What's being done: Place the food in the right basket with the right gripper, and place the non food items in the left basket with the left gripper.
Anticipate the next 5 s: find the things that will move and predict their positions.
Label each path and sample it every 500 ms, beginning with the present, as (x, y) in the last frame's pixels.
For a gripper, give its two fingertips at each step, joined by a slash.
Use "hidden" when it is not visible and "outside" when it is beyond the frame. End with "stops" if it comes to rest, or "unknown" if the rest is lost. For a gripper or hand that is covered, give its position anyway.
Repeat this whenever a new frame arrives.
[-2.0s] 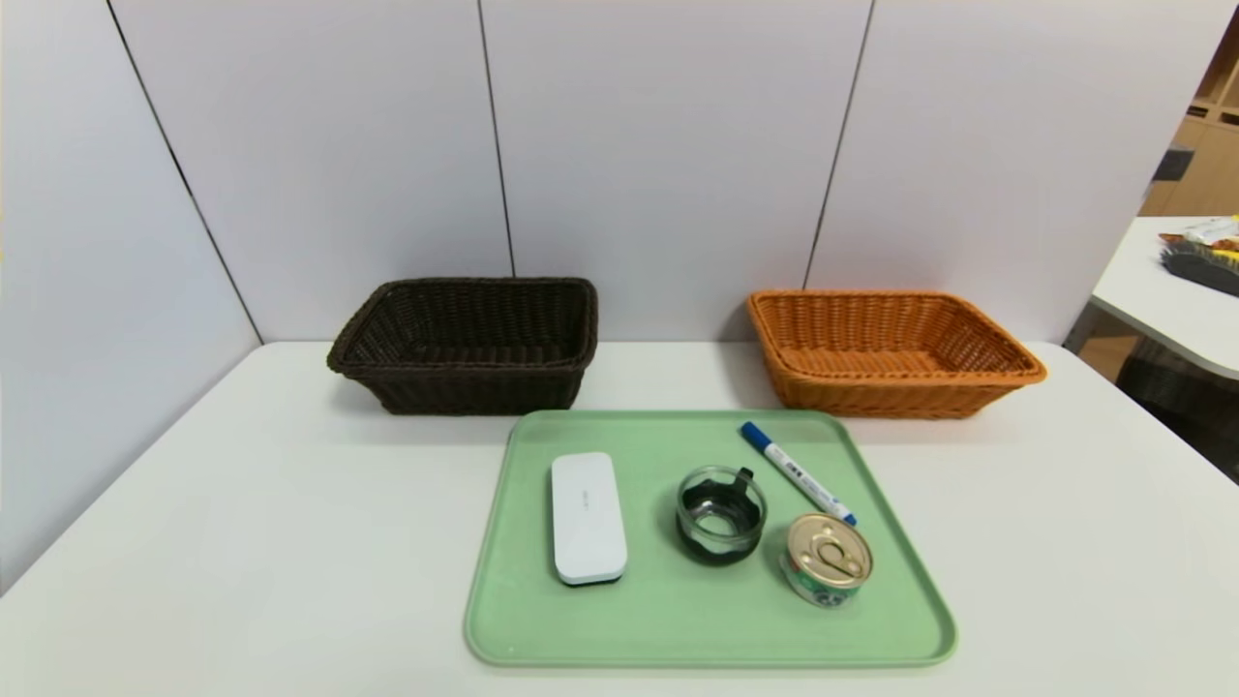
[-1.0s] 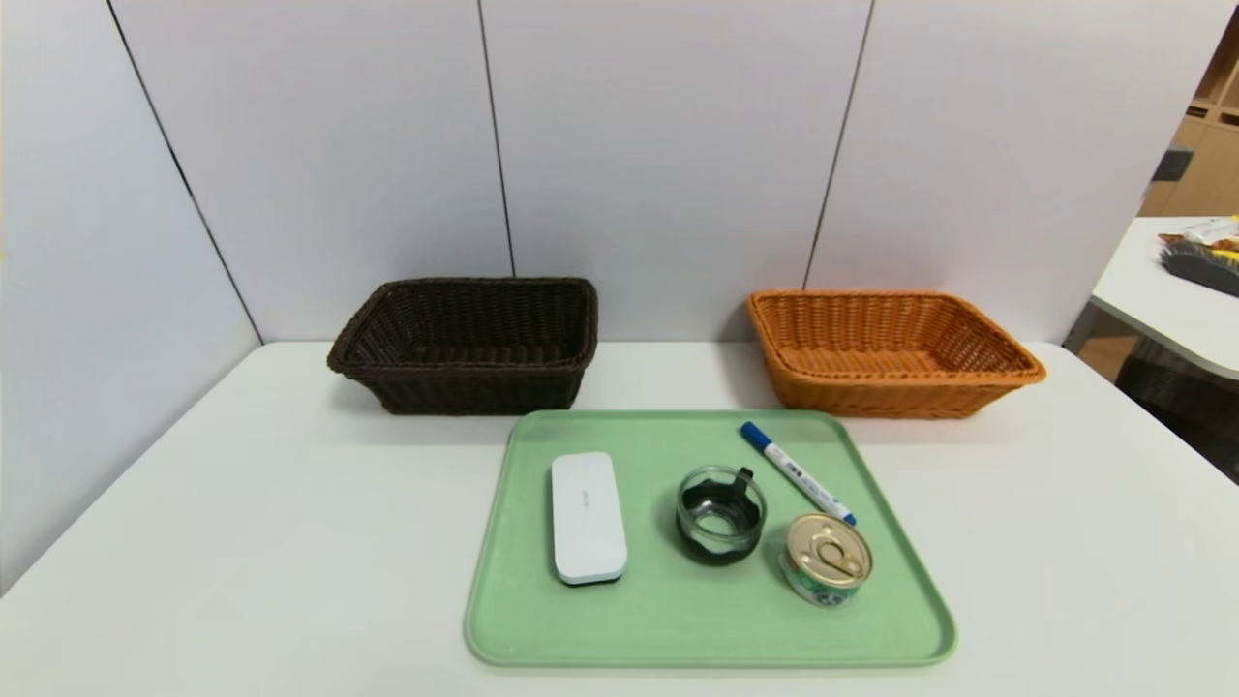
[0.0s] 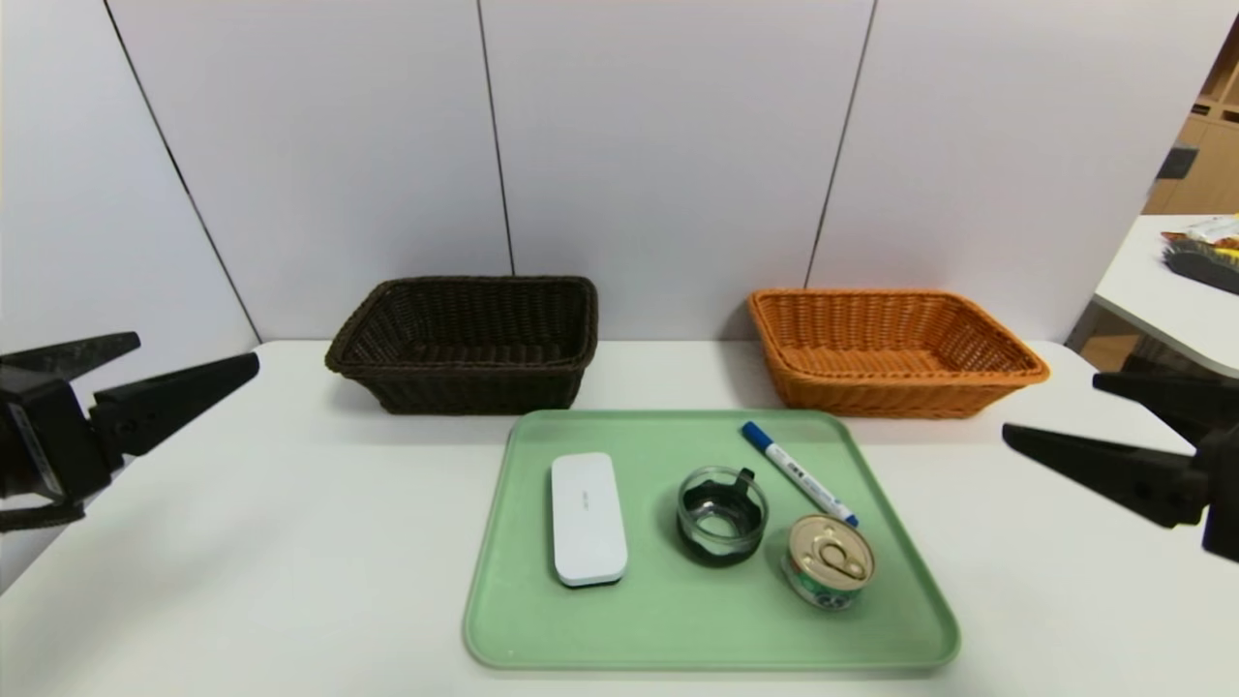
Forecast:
robot's left gripper: (132, 336)/(242, 349) (202, 436)/(304, 463) (239, 486)/(336, 522) (275, 468)/(368, 499) (302, 458)/(392, 487) (320, 464)/(409, 496) stops
robot's right gripper: (1019, 420)/(1103, 373) (977, 634)/(1048, 547) outside/(1063, 638) outside/(1038, 612) (913, 679)/(974, 575) (836, 615)/(905, 537) (812, 613)/(882, 544) (806, 616)/(876, 550) (788, 597)/(859, 537) (786, 606)/(857, 548) (782, 587)/(855, 534)

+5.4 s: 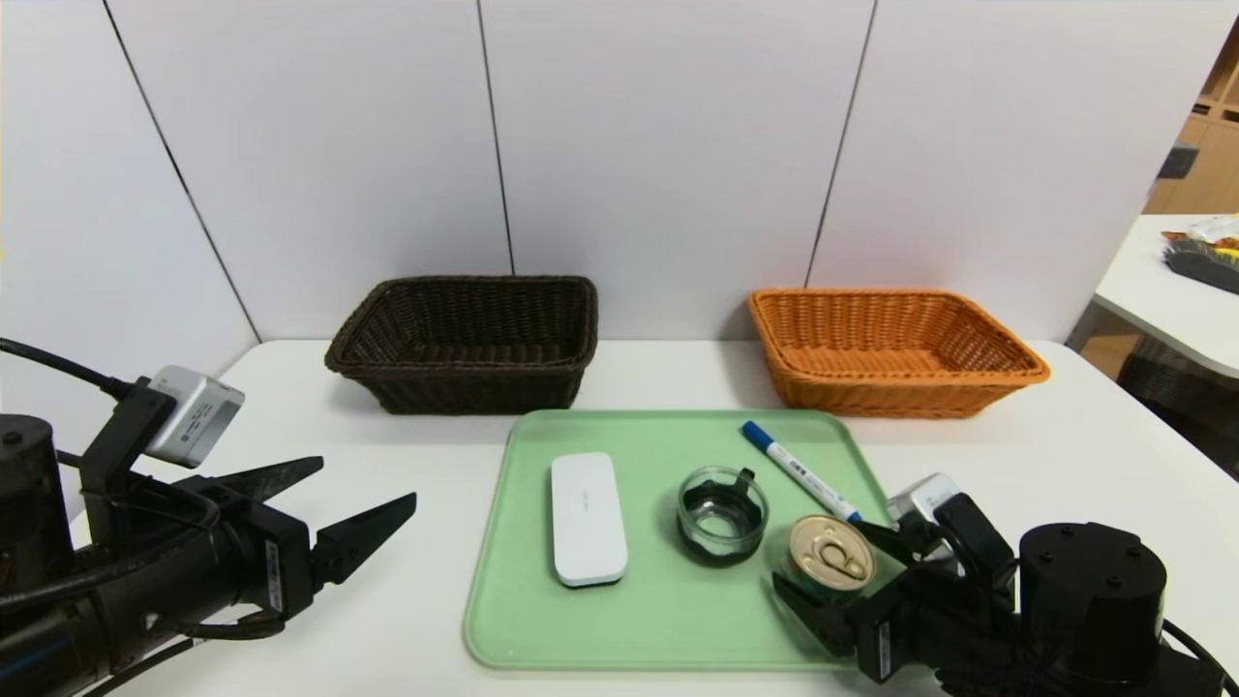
small food can with gold lid: (829, 562) (832, 558) (840, 532) (848, 424) (869, 300) (883, 260) (868, 281) (856, 305) (844, 328) (840, 340) (838, 354)
robot's left gripper: (322, 469)/(410, 500) (322, 472)/(410, 504) (321, 479)/(409, 512) (321, 505)/(408, 543) (320, 497)/(407, 537) (321, 491)/(408, 529) (323, 488)/(410, 525) (327, 463)/(415, 498) stops
robot's right gripper: (784, 582)/(857, 531) (801, 571)/(843, 542) (802, 550)/(845, 522) (804, 437)/(853, 419) (839, 270)/(892, 263) (862, 280)/(911, 275) (847, 285)/(892, 287) (835, 304)/(878, 308) (829, 333)/(870, 337) (826, 340)/(866, 344) (816, 340)/(874, 345)

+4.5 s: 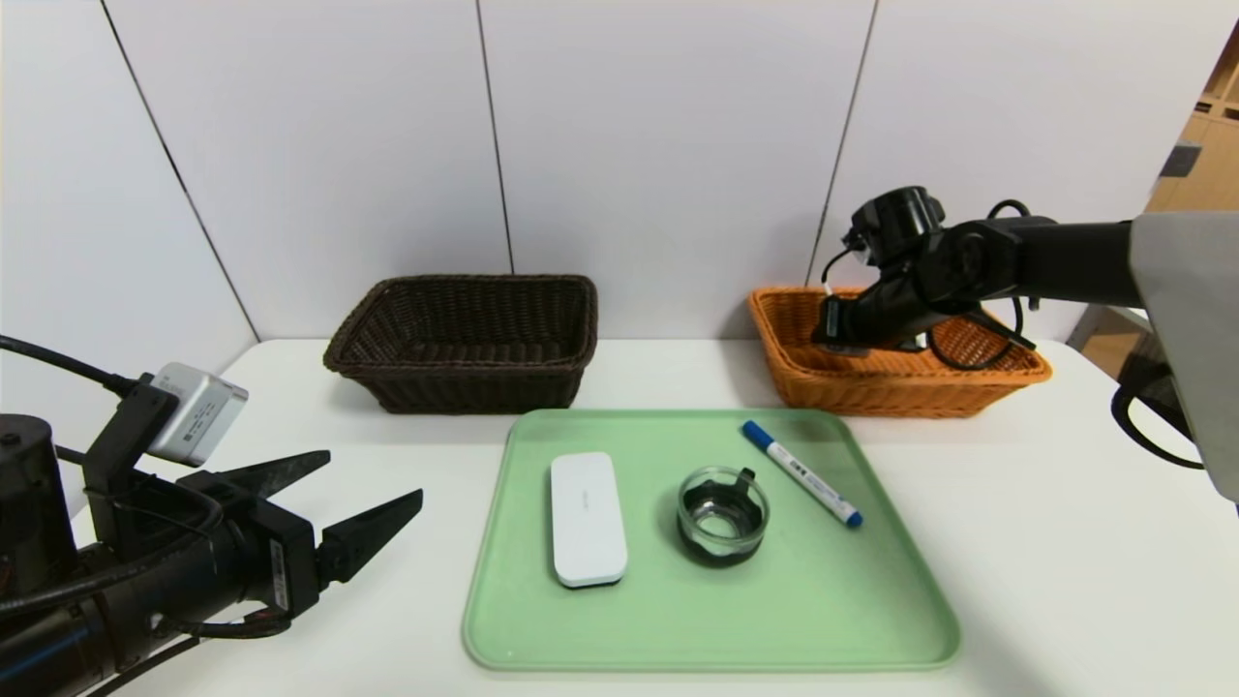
robot's left gripper: (329, 463)/(417, 497) (330, 464)/(417, 498) (332, 452)/(420, 485) (345, 416)/(432, 448) (395, 414)/(483, 456) (417, 411)/(506, 457) stops
robot's right gripper: (826, 340)/(867, 344) (816, 341)/(873, 346) (813, 303)/(883, 310) (829, 215)/(920, 217) (909, 256)/(1032, 271) (849, 379)/(987, 426) (778, 456)/(906, 506) (755, 491)/(876, 532) (740, 511)/(856, 551) (730, 517)/(843, 555) (739, 522)/(822, 550)

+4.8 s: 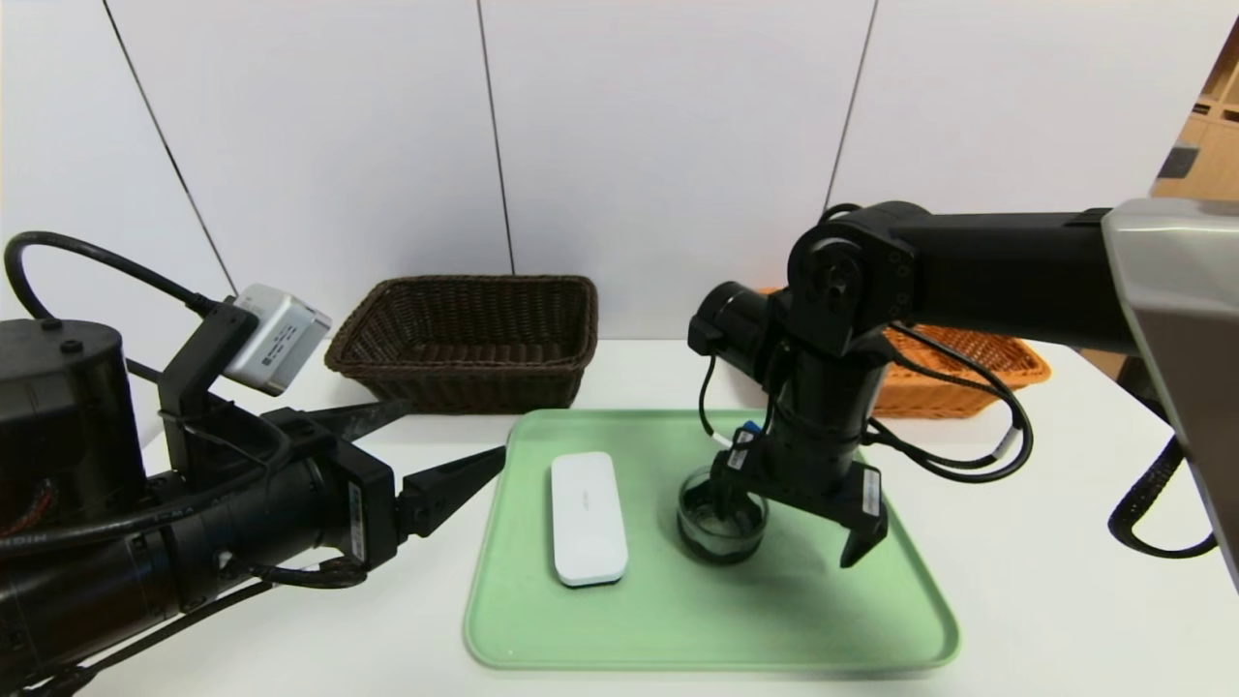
glass cup with black handle: (720, 515) (723, 515) (726, 515) (699, 438) (633, 283) (572, 200) (543, 260) (539, 308) (528, 332) (492, 350) (494, 347)
robot's left gripper: (410, 413)/(500, 454) (403, 416)/(492, 457) (398, 421)/(488, 460) (396, 430)/(485, 469) (389, 449)/(478, 490) (366, 494)/(455, 543) (358, 515)/(446, 571) (371, 490)/(460, 544) (384, 482)/(473, 535) (397, 443)/(488, 489) (425, 343)/(525, 374)
robot's right gripper: (729, 519)/(841, 556) (753, 530)/(800, 546) (765, 535)/(770, 537) (740, 476)/(746, 478) (682, 252)/(687, 255) (600, 199)/(604, 202) (563, 278)/(567, 280) (569, 309)/(573, 310) (553, 301)/(580, 312) (546, 263)/(598, 288) (603, 62)/(680, 124)

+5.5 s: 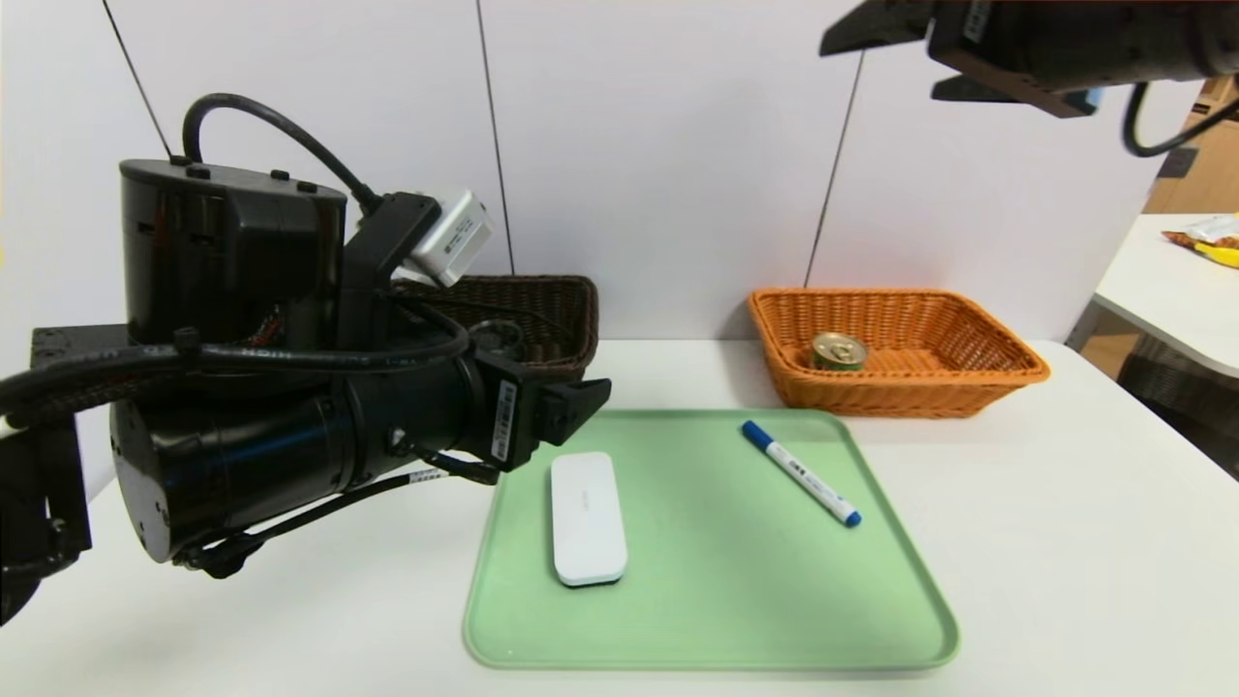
blue and white marker: (800, 474) (800, 474) (800, 474) (800, 474) (800, 474) (800, 474) (800, 474) (800, 474) (800, 474) (795, 476) (761, 441)
robot's left gripper: (499, 345)/(604, 385) (468, 393)/(574, 435) (438, 393)/(548, 429) (438, 387)/(549, 421) (436, 386)/(546, 419) stops
robot's right gripper: (833, 55)/(939, 95) (969, 368)/(1089, 353) (905, 479)/(1009, 454) (817, 483)/(902, 459) (789, 499)/(869, 475) (766, 493)/(843, 470) (761, 498)/(837, 473) (762, 500)/(838, 473) (770, 498)/(832, 477) (798, 489)/(804, 487) (777, 467)/(784, 465)

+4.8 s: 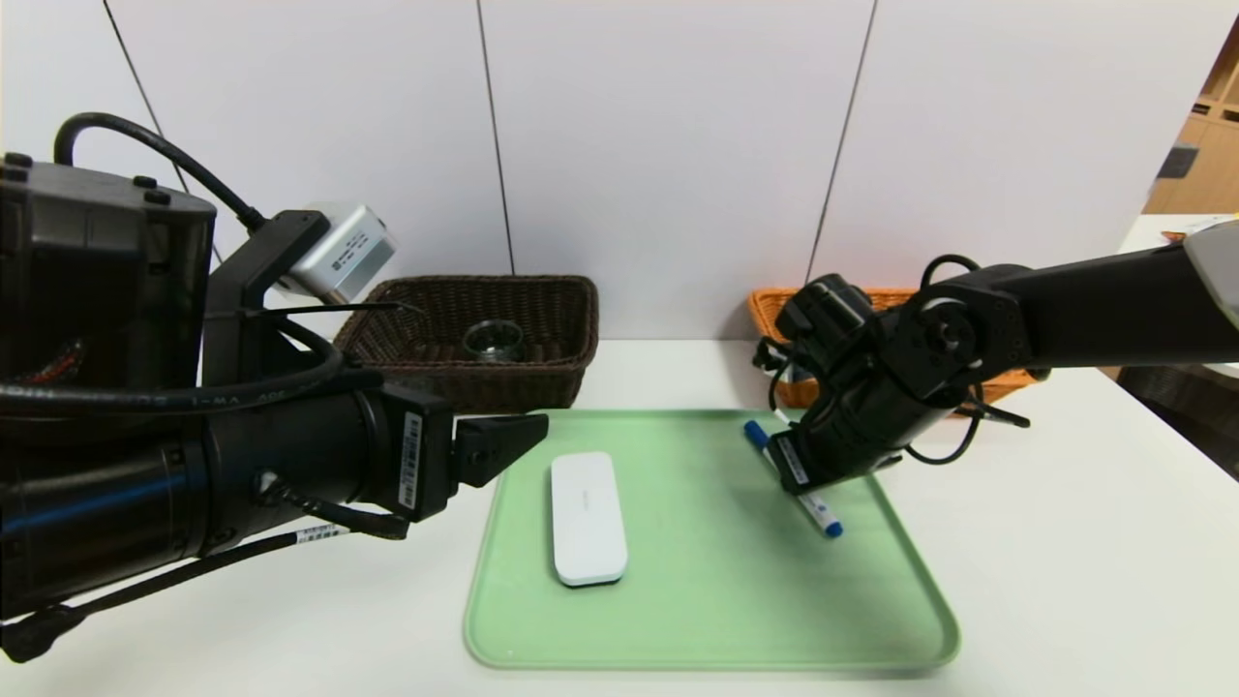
blue and white marker: (792, 478) (716, 384) (617, 228) (538, 203) (537, 255) (540, 318) (537, 336) hidden hidden hidden hidden
robot's left gripper: (430, 390)/(541, 421) (418, 411)/(528, 444) (398, 422)/(509, 454) (392, 418)/(505, 448) (397, 414)/(509, 444) (402, 412)/(514, 443) (450, 360)/(564, 384) (521, 397)/(638, 405) (518, 452)/(634, 460) (534, 487)/(643, 485) (530, 494)/(635, 491)
robot's right gripper: (795, 487)/(801, 484) (722, 396)/(729, 395) (612, 207)/(620, 208) (532, 211)/(540, 212) (538, 261)/(548, 261) (527, 262)/(579, 261) (571, 189)/(654, 185) (861, 245)/(971, 243) (998, 300)/(1133, 324) (1027, 315)/(1167, 344) (1044, 319)/(1185, 350)

